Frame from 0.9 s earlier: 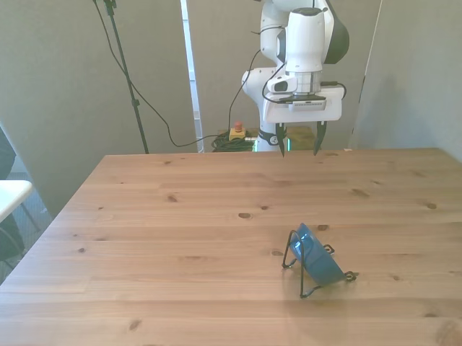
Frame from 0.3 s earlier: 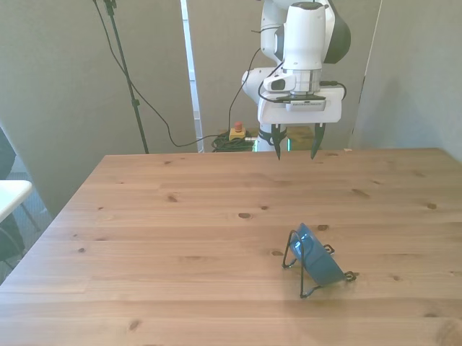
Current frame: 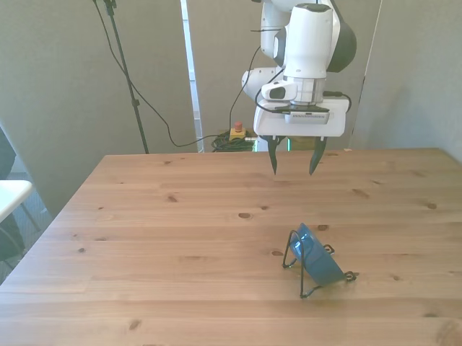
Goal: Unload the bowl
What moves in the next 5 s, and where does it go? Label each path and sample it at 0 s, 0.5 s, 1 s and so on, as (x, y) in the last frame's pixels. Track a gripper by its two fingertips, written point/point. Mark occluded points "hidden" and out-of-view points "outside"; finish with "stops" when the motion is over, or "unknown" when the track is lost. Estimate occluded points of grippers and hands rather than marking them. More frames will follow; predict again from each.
blue bowl: (316, 256) (316, 256) (316, 256) (316, 256) (316, 256) (316, 256) (316, 256) (316, 256) (318, 255) (336, 251) (376, 244)
gripper: (276, 172)/(309, 173) (278, 193)/(316, 197) (281, 212)/(322, 221) (294, 220)/(336, 233) (308, 231)/(350, 244) (301, 229)/(342, 244) (297, 229)/(337, 245) (297, 229)/(320, 239) (299, 228)/(303, 229) (301, 222)/(301, 222) (352, 226)/(352, 226)

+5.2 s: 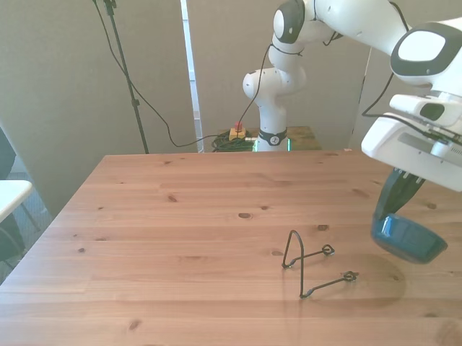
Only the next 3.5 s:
blue bowl: (408, 239) (383, 191) (367, 176) (328, 171) (292, 179) (281, 188) (279, 191) (278, 194)
gripper: (378, 218)/(378, 218) (361, 173)/(361, 173) (347, 159)/(347, 159) (305, 158)/(305, 158) (267, 167)/(267, 167) (259, 179)/(259, 179) (256, 181)/(257, 181) (259, 175)/(276, 174)

